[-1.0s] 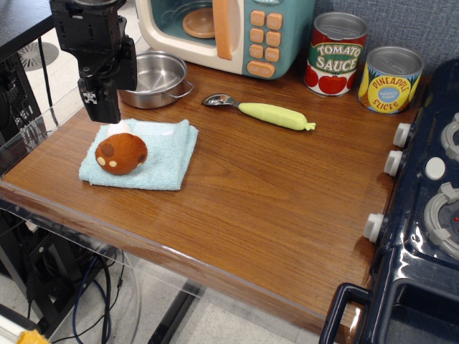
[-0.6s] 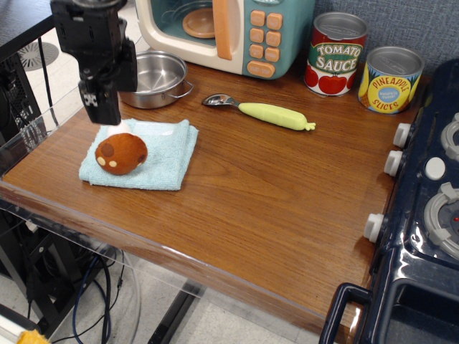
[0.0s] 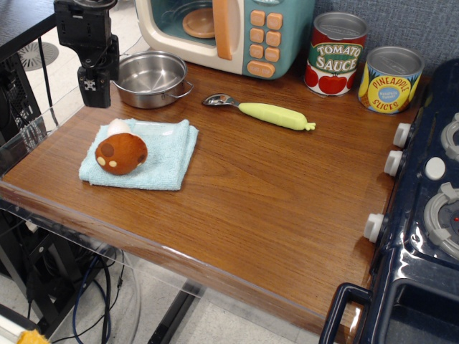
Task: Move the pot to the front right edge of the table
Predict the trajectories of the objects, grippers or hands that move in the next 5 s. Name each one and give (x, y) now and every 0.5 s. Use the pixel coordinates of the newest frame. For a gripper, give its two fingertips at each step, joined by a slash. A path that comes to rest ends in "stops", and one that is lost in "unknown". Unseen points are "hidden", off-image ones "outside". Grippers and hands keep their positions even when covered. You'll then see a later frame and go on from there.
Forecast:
small steel pot: (150, 79) (150, 79) (150, 79) (139, 77) (128, 78) (143, 58) (206, 100) (259, 164) (290, 216) (289, 219) (288, 223)
black robot gripper: (98, 106)/(110, 79) (109, 105)/(122, 79) (122, 110)/(135, 90) (123, 103)/(129, 93) (112, 94)/(119, 86) (117, 81)/(126, 73) (166, 130)/(177, 121) (214, 200)/(226, 188) (250, 255)/(261, 240) (240, 257)/(265, 227) (231, 259)/(270, 214)

